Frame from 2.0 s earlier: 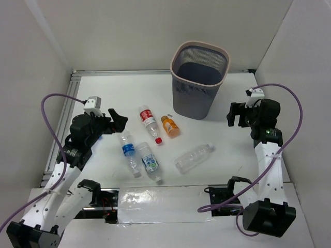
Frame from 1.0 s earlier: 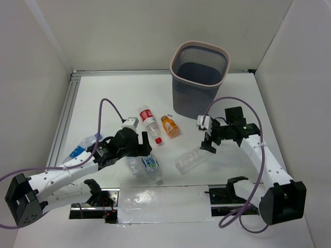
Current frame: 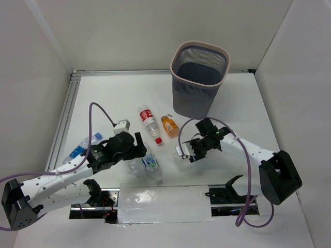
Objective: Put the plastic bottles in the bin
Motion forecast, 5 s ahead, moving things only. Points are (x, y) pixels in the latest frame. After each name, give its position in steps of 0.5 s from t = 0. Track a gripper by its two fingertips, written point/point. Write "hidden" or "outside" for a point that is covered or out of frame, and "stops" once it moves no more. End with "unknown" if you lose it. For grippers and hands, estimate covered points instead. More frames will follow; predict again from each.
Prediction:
clear unlabelled bottle: (191, 154) (172, 87) (192, 73) hidden hidden hidden hidden hidden hidden hidden hidden
blue-label bottle with white cap: (130, 153) (130, 154) (130, 153) (129, 155) (141, 97) (187, 59) (196, 55) hidden hidden hidden hidden
small orange bottle: (170, 127) (170, 127) (170, 127) (170, 127) (170, 127) (170, 127) (170, 127) (170, 127) (170, 127) (170, 126) (154, 114)
red-label bottle with red cap: (150, 123) (150, 123) (150, 123) (150, 123) (150, 123) (150, 123) (150, 123) (150, 123) (150, 123) (150, 124) (144, 126)
robot's left gripper: (129, 152)/(146, 149) (111, 146)/(128, 139) (113, 145)/(129, 139) (123, 144)/(128, 143) (135, 85)/(144, 84) (186, 43)/(193, 42) (188, 40)/(203, 36) (170, 55)/(188, 56) (108, 125)/(126, 120) (110, 149)/(127, 144) (120, 154)/(136, 150)
robot's right gripper: (191, 158)/(187, 149) (161, 86)/(162, 72) (184, 66)/(194, 52) (190, 67)/(199, 49) (195, 112)/(195, 112) (198, 137)/(198, 137) (198, 149)/(201, 135) (184, 147)/(189, 133) (167, 135)/(177, 125) (167, 128)/(175, 122) (155, 127)/(161, 118)

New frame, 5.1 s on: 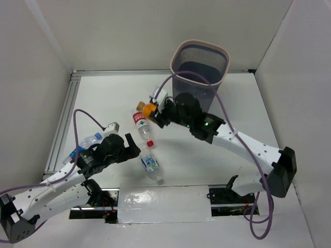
small orange bottle: (151, 112) (199, 60) (205, 85) (203, 93) stops
bottle with green and blue label: (149, 163) (150, 163) (149, 164) (147, 165) (167, 113) (193, 56) (196, 75) (196, 81) stops
red-label bottle with red cap: (142, 126) (144, 126) (145, 125) (146, 125) (146, 125) (146, 125) (146, 125) (146, 125) (145, 125) (142, 116) (173, 40)
robot's left gripper: (124, 155)/(140, 150) (138, 161)/(155, 156) (140, 163)/(156, 159) (142, 163)/(154, 159) (164, 78)/(177, 76) (189, 36)/(202, 34) (178, 43)/(197, 43) (92, 96)/(113, 90) (80, 127)/(101, 124) (73, 126)/(94, 123) (82, 131)/(100, 130)
robot's right gripper: (150, 116)/(156, 105) (189, 61)/(207, 52) (193, 79)/(209, 69) (209, 87)/(218, 80) (219, 103)/(219, 102) (211, 124)/(219, 112) (190, 139)/(195, 123) (154, 142)/(164, 130) (140, 132)/(152, 123) (139, 122)/(146, 115) (168, 38)/(179, 31)

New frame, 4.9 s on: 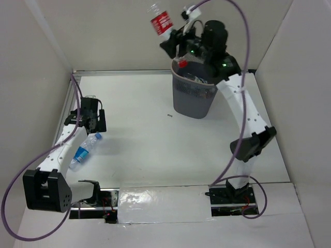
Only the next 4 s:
red-label bottle with red cap: (167, 34) (200, 61) (207, 83) stops
blue-label bottle with blue cap: (83, 151) (84, 152) (84, 151) (84, 151) (88, 146) (121, 98) (175, 53) (197, 57) (195, 86)
robot's left gripper: (80, 131)/(99, 129) (85, 130)/(103, 133) (88, 136)/(104, 140) (90, 133)/(104, 138) (95, 135)/(102, 137) (125, 73)/(133, 75) (173, 30)/(182, 34) (192, 33)/(205, 37) (176, 48)/(193, 55)
robot's right gripper: (159, 46)/(169, 38) (194, 57)/(209, 51) (200, 67)/(214, 61) (213, 70)/(227, 65) (213, 70)/(226, 64) (212, 74)/(212, 74) (213, 88)/(213, 87) (211, 102)/(223, 87) (216, 107)/(233, 98)

